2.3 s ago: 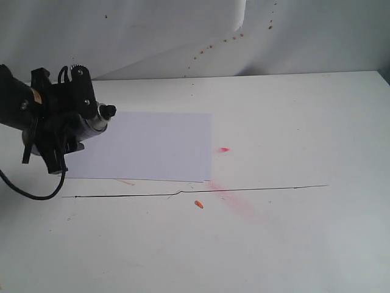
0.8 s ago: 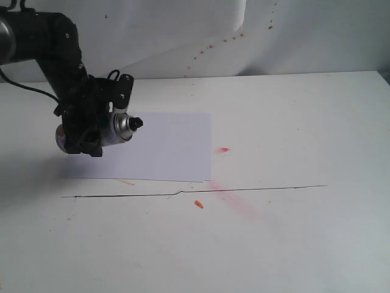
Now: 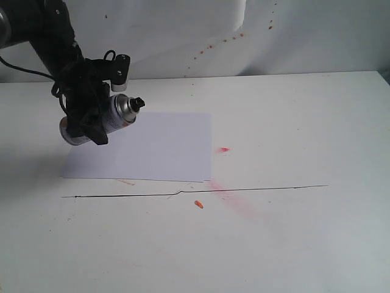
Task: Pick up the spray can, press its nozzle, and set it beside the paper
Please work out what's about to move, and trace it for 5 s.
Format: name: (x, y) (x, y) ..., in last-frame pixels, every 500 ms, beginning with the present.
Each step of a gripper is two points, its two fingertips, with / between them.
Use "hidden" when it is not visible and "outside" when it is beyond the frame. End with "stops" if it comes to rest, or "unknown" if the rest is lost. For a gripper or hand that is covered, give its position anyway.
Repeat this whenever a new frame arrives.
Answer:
spray can with black nozzle: (101, 121) (103, 121) (106, 120) (109, 120) (109, 119) (109, 119) (110, 118) (109, 132) (103, 134) (103, 134) (104, 137)
robot's left gripper: (111, 120)/(105, 143) (116, 121)/(111, 143) (118, 121)/(113, 143) (120, 121)/(116, 143) (120, 120)/(116, 142) (118, 120)/(114, 142) (121, 120)/(118, 142) (119, 133)/(115, 154) (112, 135)/(108, 156) (112, 135)/(108, 157) (113, 138)/(108, 159)
robot's right gripper: outside outside outside outside (323, 134)/(323, 134) (268, 112)/(268, 112) (211, 71)/(211, 71) (198, 79)/(198, 79) (197, 104)/(197, 104) (192, 97)/(192, 97) (189, 104)/(189, 104)

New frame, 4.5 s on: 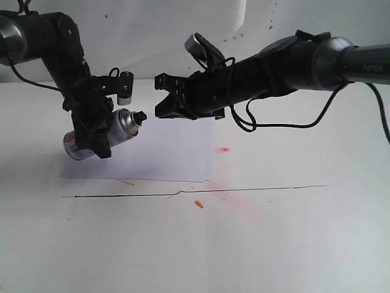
spray can with black nozzle: (103, 134) (104, 137) (104, 137) (99, 137) (99, 137) (101, 137) (103, 132) (107, 103) (90, 60) (84, 59) (78, 54)
robot's left gripper: (112, 135)/(108, 157) (113, 138)/(108, 159) (113, 138)/(109, 159) (110, 138)/(105, 159) (109, 137)/(105, 158) (110, 137)/(106, 158) (112, 133)/(108, 154) (119, 106)/(122, 125) (103, 64)/(111, 78) (102, 74)/(111, 88) (89, 49)/(105, 63)
robot's right gripper: (192, 97)/(192, 97) (189, 104)/(189, 104) (187, 99)/(187, 99) (176, 109)/(176, 109) (176, 108)/(176, 108) (178, 107)/(178, 107) (203, 90)/(203, 90) (301, 76)/(301, 76) (383, 87)/(383, 87) outside outside

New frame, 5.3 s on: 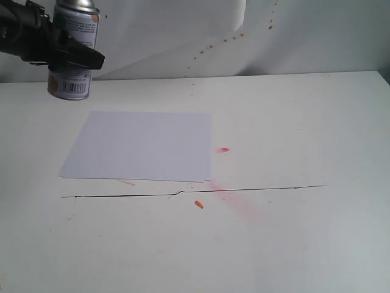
spray can with black nozzle: (73, 46) (41, 57) (13, 57) (14, 54) (10, 56) (1, 67) (0, 63) (10, 76) (22, 94) (29, 106) (27, 107)
robot's left gripper: (84, 47)/(102, 60) (47, 56)/(74, 70) (9, 51)/(44, 63) (11, 51)/(46, 56) (10, 53)/(44, 53) outside/(25, 64) outside/(20, 58) (2, 54)/(37, 57) (7, 82)/(39, 84) (26, 104)/(55, 107) (15, 101)/(43, 101)

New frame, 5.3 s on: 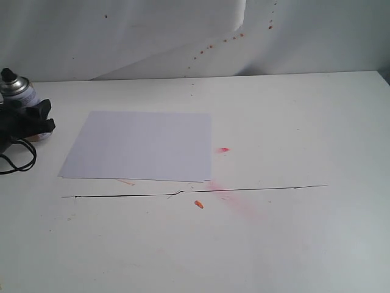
spray can with black nozzle: (26, 108) (30, 112) (35, 115) (37, 117) stops
robot's left gripper: (19, 101)/(46, 102) (25, 113)/(52, 113) (28, 110)/(55, 110) (19, 105)/(56, 102) (18, 94)/(53, 90) (11, 51)/(51, 58) outside/(0, 22) outside outside outside outside

